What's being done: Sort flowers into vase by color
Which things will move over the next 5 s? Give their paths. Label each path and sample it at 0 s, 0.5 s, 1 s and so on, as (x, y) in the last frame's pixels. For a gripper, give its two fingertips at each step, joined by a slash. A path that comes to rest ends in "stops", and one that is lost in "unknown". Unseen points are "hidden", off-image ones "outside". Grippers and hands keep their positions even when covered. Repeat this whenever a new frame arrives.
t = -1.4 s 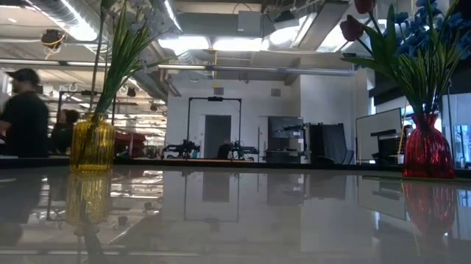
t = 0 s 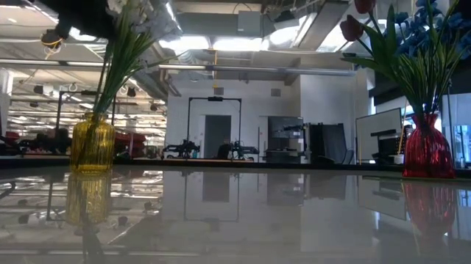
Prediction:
yellow tulip with long leaves: (105, 73) (95, 69) (85, 64) (76, 61) (72, 63) stops
yellow tulip: (453, 180) (453, 180) (453, 180) (453, 180) (453, 180) (453, 180) (453, 180) (453, 180) (434, 170) (416, 160) (397, 150)
robot's left gripper: (130, 39)/(131, 38) (112, 50)/(116, 43) (84, 8)/outside outside outside outside outside outside outside outside outside
robot's right gripper: outside outside outside outside outside outside outside outside outside (433, 103)/(425, 101) (356, 135)/(350, 133)

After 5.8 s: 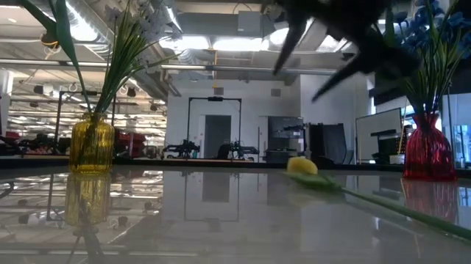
yellow tulip: (368, 198) (368, 198) (368, 198) (354, 167) (313, 48) hidden hidden hidden hidden (102, 13) (102, 27)
robot's right gripper: (311, 102)/(276, 78) (306, 68)/(329, 95) (301, 162)/(328, 168) (290, 176)/(295, 178) outside outside outside outside outside outside outside

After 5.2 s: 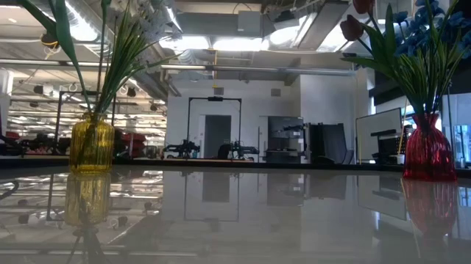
yellow tulip: (102, 33) (105, 40) (103, 53) (97, 67) (92, 72) stops
robot's left gripper: outside outside (118, 2)/outside (106, 31)/(107, 22) (91, 26)/(91, 13) outside outside outside outside outside outside

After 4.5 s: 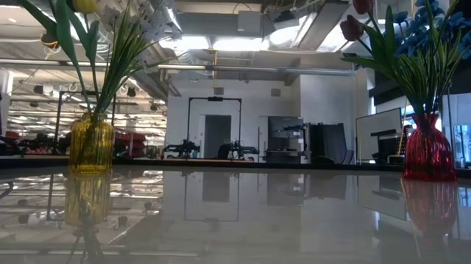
yellow tulip with long leaves: (69, 63) (69, 63) (69, 63) (69, 63) (82, 64) (95, 65) (90, 65) stops
robot's left gripper: outside outside outside outside outside outside outside outside stops

